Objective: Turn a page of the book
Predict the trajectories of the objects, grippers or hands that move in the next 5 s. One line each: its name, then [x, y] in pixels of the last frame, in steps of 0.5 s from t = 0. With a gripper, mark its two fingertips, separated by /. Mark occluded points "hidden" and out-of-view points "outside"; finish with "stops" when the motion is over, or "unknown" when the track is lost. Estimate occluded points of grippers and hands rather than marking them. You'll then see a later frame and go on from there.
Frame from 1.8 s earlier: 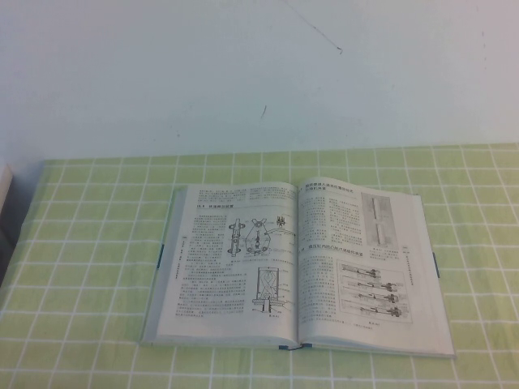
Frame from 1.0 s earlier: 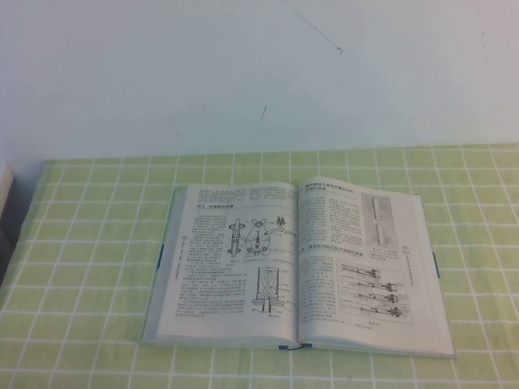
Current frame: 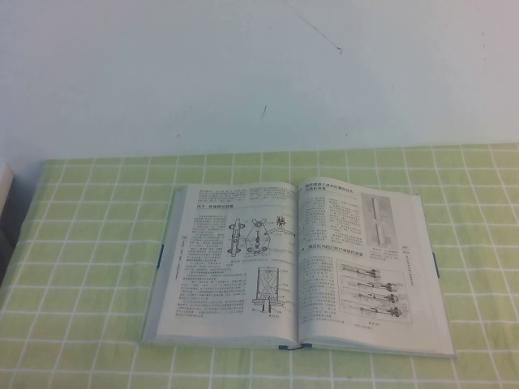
robot's left gripper: outside outside outside outside outside outside outside outside outside outside [47, 192]/[47, 192]

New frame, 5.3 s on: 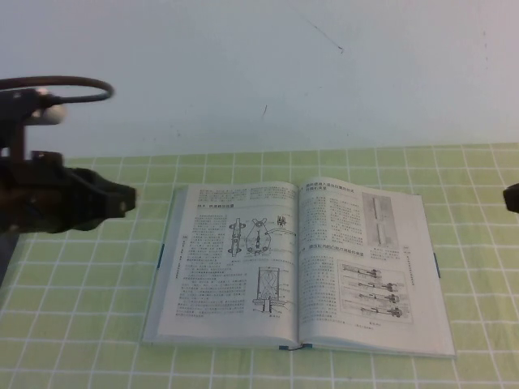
robot's left gripper: [136, 159]/[136, 159] [238, 210]/[238, 210] [240, 238]/[240, 238] stops
robot's right gripper: [513, 197]/[513, 197] [455, 237]/[455, 237] [411, 277]/[434, 272] [400, 280]/[424, 278] [391, 273]/[415, 274] [393, 275]/[418, 278] [389, 275]/[413, 280] [367, 268]/[388, 276] [397, 246]/[399, 246] [414, 296]/[434, 295] [395, 284]/[418, 286]

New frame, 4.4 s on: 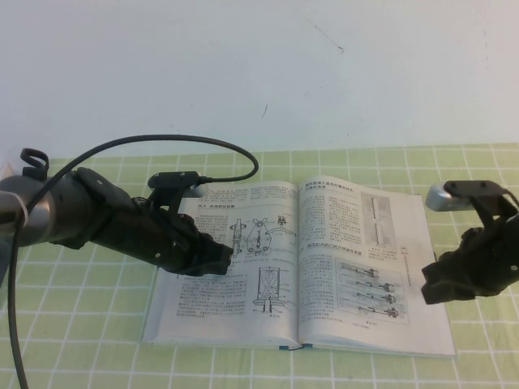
robot's left gripper: [240, 238]/[240, 238] [240, 238]/[240, 238] [240, 238]/[240, 238] [240, 238]/[240, 238] [240, 238]/[240, 238] [240, 238]/[240, 238] [240, 238]/[240, 238] [240, 238]/[240, 238] [298, 185]/[298, 185] [367, 235]/[367, 235] [335, 243]/[335, 243]
robot's right gripper: [428, 294]/[438, 293] [395, 284]/[418, 286] [400, 291]/[421, 293] [414, 291]/[422, 292] [427, 289]/[427, 289] [410, 287]/[410, 287] [380, 284]/[380, 284] [367, 283]/[367, 283] [361, 280]/[361, 280] stops

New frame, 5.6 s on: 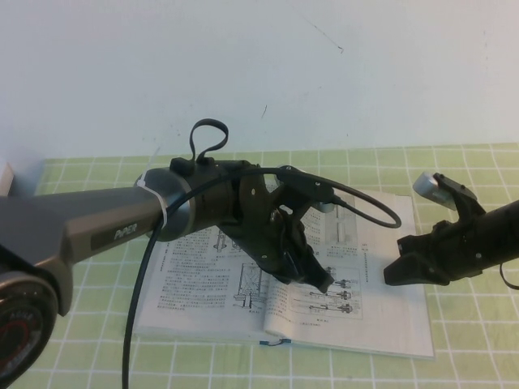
robot's left gripper: [328, 242]/[328, 242] [328, 241]/[328, 241] [269, 210]/[269, 211] [290, 190]/[290, 191] [404, 287]/[404, 287] [443, 300]/[443, 300] [439, 300]/[439, 300] [397, 290]/[397, 291] [316, 252]/[316, 252] [218, 204]/[218, 204] [284, 161]/[284, 161]
robot's right gripper: [389, 276]/[389, 276] [390, 283]/[390, 283] stops

